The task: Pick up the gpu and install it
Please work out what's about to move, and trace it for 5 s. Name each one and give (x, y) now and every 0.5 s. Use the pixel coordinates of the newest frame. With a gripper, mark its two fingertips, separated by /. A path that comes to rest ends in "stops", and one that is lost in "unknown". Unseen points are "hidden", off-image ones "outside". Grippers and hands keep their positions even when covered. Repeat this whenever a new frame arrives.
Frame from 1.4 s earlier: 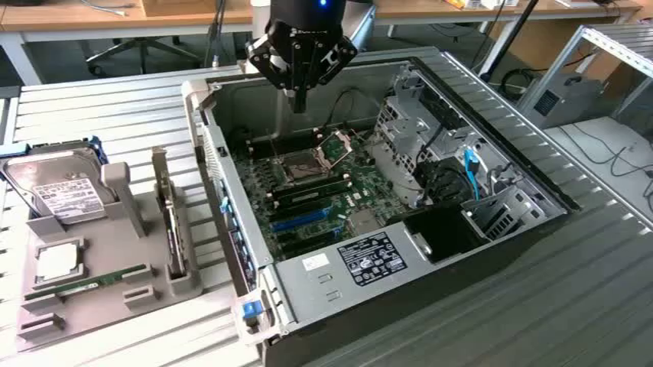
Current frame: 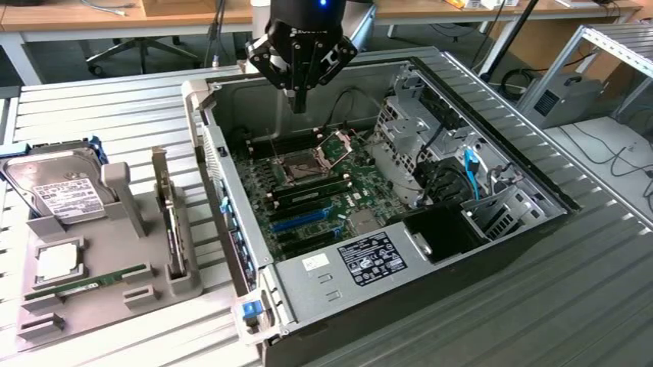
gripper: (297, 105)/(297, 105) (293, 106)/(292, 106) (281, 108)/(280, 108) (272, 110)/(271, 110) (261, 111)/(261, 111) (251, 113)/(251, 113) (238, 115)/(238, 115) (224, 118)/(224, 118) (204, 121)/(203, 121) (191, 123)/(191, 123) (177, 126)/(176, 126)

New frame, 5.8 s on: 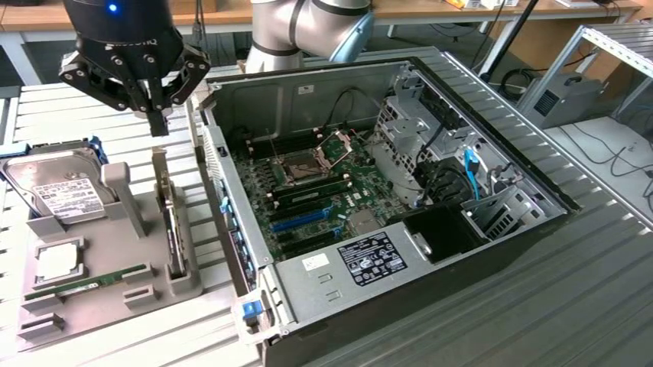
gripper: (159, 129)/(158, 129) (149, 130)/(148, 130) (148, 130)/(147, 131) (148, 132)/(147, 132) (146, 137)/(145, 137) (144, 142)/(144, 142) (143, 147)/(143, 147) (143, 151)/(143, 151) (143, 156)/(143, 156) stops

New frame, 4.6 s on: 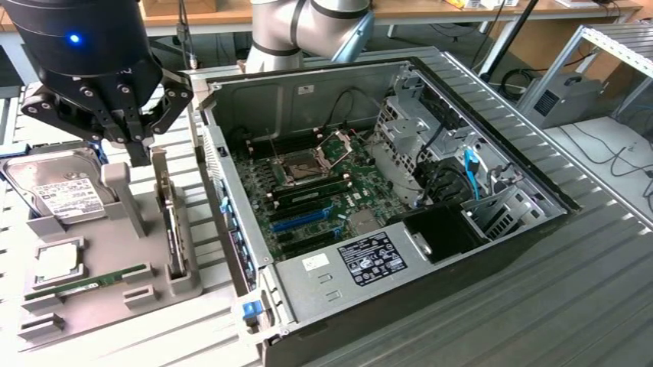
gripper: (143, 158)/(143, 158) (143, 158)/(143, 158) (145, 162)/(144, 162) (146, 165)/(145, 165) (146, 166)/(145, 166) (146, 166)/(145, 166) (146, 166)/(145, 166) (161, 163)/(129, 168) (162, 163)/(129, 168) (163, 168)/(131, 174) (165, 174)/(134, 179)

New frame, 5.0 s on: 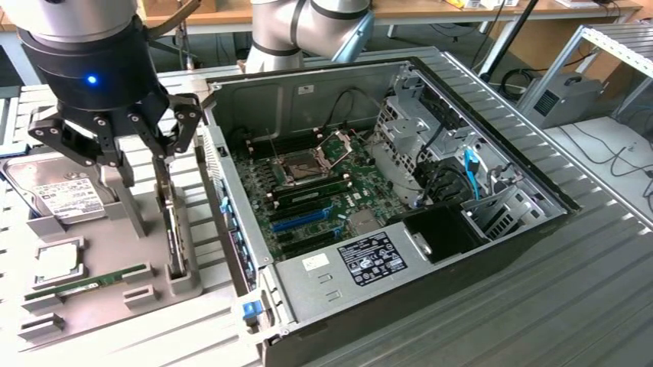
gripper: (165, 174)/(134, 179) (167, 180)/(136, 185) (169, 185)/(139, 190) (171, 189)/(141, 195) (173, 195)/(143, 201) (174, 198)/(145, 204) (174, 199)/(145, 205) (174, 199)/(146, 204) (177, 198)/(149, 204) stops

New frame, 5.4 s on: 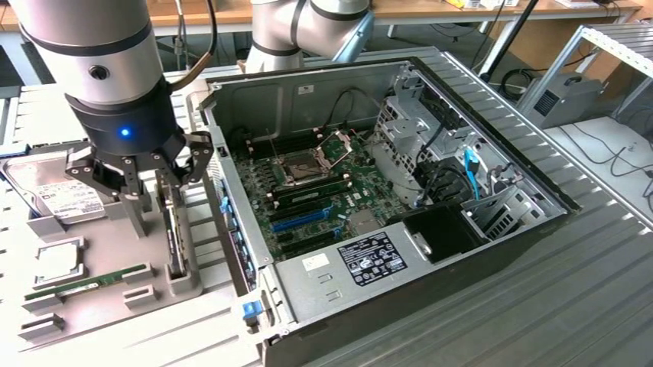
gripper: (180, 198)/(152, 204) (182, 203)/(154, 209) (183, 207)/(156, 213) (183, 209)/(157, 215) (184, 212)/(158, 217) (185, 214)/(159, 220) (185, 215)/(159, 221) (185, 217)/(159, 223) stops

